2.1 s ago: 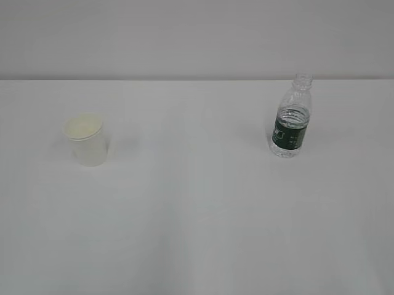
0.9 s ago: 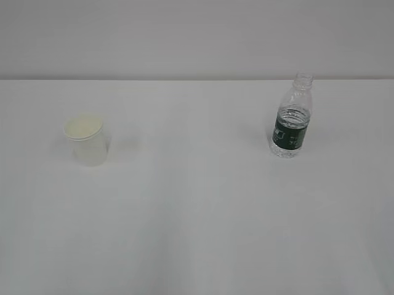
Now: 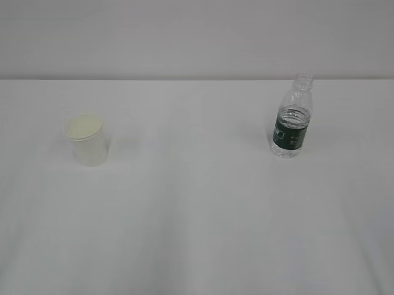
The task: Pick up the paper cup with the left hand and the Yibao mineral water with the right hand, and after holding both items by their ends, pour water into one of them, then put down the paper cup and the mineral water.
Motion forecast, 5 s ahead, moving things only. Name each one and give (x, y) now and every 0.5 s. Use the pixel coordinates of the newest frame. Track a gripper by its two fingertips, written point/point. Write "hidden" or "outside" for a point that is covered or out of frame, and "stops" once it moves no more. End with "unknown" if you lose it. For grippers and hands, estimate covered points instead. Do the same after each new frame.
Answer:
robot's left gripper: outside outside outside outside/(1, 157) outside/(4, 145) outside/(4, 145) outside/(6, 143) outside/(32, 142) (53, 151)/(83, 157) (65, 176)/(93, 182) (71, 157)/(99, 162)
robot's right gripper: outside outside outside outside outside outside (374, 85)/outside (337, 120)/(373, 111) (319, 139)/(352, 132) (310, 150)/(340, 144) (306, 163)/(336, 156)

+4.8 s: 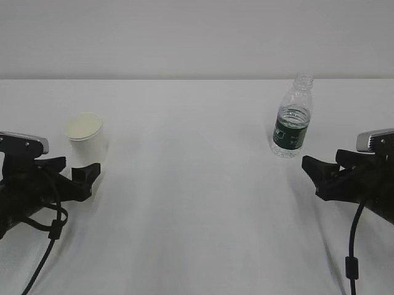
white paper cup: (87, 140) (87, 139) (88, 136) (89, 135) (93, 134) (99, 135) (105, 137) (112, 139) (116, 140) stops
robot's left gripper: (69, 163)/(97, 168) (74, 152)/(102, 157) (76, 135)/(104, 139) (79, 134)/(107, 139) (81, 135)/(105, 138) (103, 139)/(123, 145) (108, 140)/(127, 147) stops
robot's right gripper: (306, 163)/(336, 157) (306, 163)/(336, 156) (306, 163)/(335, 156) (306, 162)/(335, 155) (306, 163)/(335, 155) (306, 160)/(337, 151) (296, 156)/(324, 147) (290, 141)/(320, 130) (281, 145)/(309, 137) (275, 137)/(303, 130) (273, 139)/(295, 132)

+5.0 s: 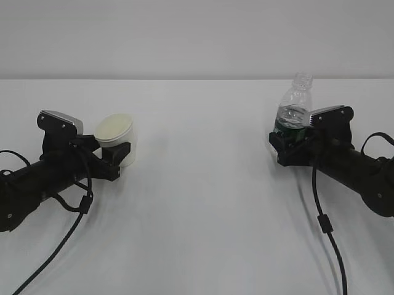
white paper cup: (117, 140) (125, 145) (135, 147) (156, 155) (176, 160) (196, 152) (208, 151) (212, 155) (213, 158) (213, 160) (213, 163)
clear water bottle with green label: (292, 118) (286, 120) (281, 114) (275, 106) (272, 102) (274, 104) (273, 113) (274, 116) (275, 116) (276, 119) (276, 119)
robot's left gripper: (110, 142)/(129, 149) (116, 144)/(134, 152) (130, 146)/(146, 156) (147, 149)/(159, 160) (174, 156)/(185, 170) (192, 149)/(202, 165) (206, 147)/(215, 164) (207, 149)/(215, 167) (208, 152)/(216, 170) (208, 153)/(216, 171) (209, 157)/(217, 176)
robot's right gripper: (273, 139)/(295, 132) (272, 140)/(291, 134) (266, 140)/(284, 130) (262, 128)/(279, 113) (260, 134)/(273, 114) (268, 134)/(279, 112) (276, 136)/(284, 111) (278, 144)/(282, 117) (285, 135)/(285, 107) (287, 135)/(284, 107) (288, 132)/(284, 104)

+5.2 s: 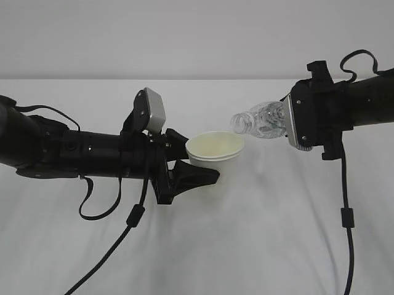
white paper cup: (214, 163) (216, 167) (219, 168) (221, 170) (221, 170) (223, 170) stops
clear water bottle with green label: (276, 119) (276, 122) (272, 121) (269, 122) (271, 121) (272, 120) (272, 119) (273, 119) (273, 115) (273, 110) (275, 106)
robot's left gripper: (209, 157)/(217, 176) (211, 160)/(218, 180) (220, 167)/(227, 187) (216, 163)/(224, 182) (216, 163)/(225, 182) (219, 163)/(227, 183) stops
robot's right gripper: (288, 132)/(284, 104) (289, 133)/(282, 106) (281, 131)/(273, 103) (283, 130)/(274, 103) (284, 129)/(274, 103) (286, 124)/(275, 98) (286, 124)/(274, 99) (288, 124)/(275, 99) (289, 116)/(276, 91) (289, 110)/(277, 85) (290, 107)/(278, 82)

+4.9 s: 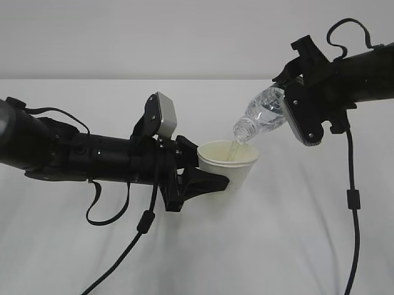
white paper cup: (225, 171) (225, 171) (225, 171) (225, 171) (218, 163) (204, 148) (190, 134) (159, 122) (123, 112) (93, 104) (83, 111)
clear water bottle with green label: (275, 106) (275, 106) (275, 106) (274, 105) (269, 98) (262, 86) (255, 75) (253, 74) (252, 77) (259, 76) (277, 84)
robot's left gripper: (220, 166)/(227, 183) (220, 165)/(227, 183) (220, 166)/(227, 183) (220, 166)/(227, 183) (220, 161)/(227, 177) (212, 150)/(222, 165) (191, 131)/(202, 143) (147, 110)/(159, 118) (115, 107)/(128, 113) (88, 101)/(102, 104) (77, 109)/(92, 111)
robot's right gripper: (290, 107)/(278, 82) (290, 107)/(278, 82) (290, 107)/(278, 82) (290, 108)/(278, 82) (288, 108)/(279, 81) (275, 112)/(273, 83) (262, 106)/(269, 79) (257, 95)/(270, 72) (245, 110)/(261, 94) (247, 104)/(266, 93) (263, 106)/(284, 100)

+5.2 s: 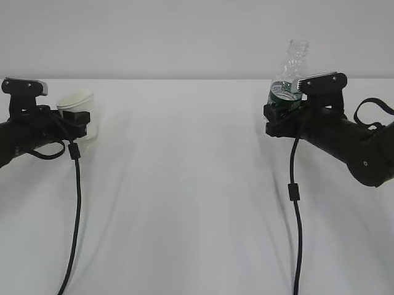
clear water bottle with green label: (286, 87) (287, 103) (287, 112) stops
robot's left gripper: (73, 114)/(87, 115) (73, 118)/(87, 120) (75, 122)/(89, 123) (73, 136)/(97, 139) (68, 133)/(92, 137) (51, 118)/(79, 123) (10, 75)/(44, 83) outside outside stops
robot's right gripper: (269, 109)/(290, 105) (271, 127)/(292, 122) (270, 133)/(291, 128) (266, 139)/(293, 132) (267, 146)/(296, 139) (281, 133)/(313, 125) (309, 119)/(347, 109) (352, 93)/outside outside outside outside

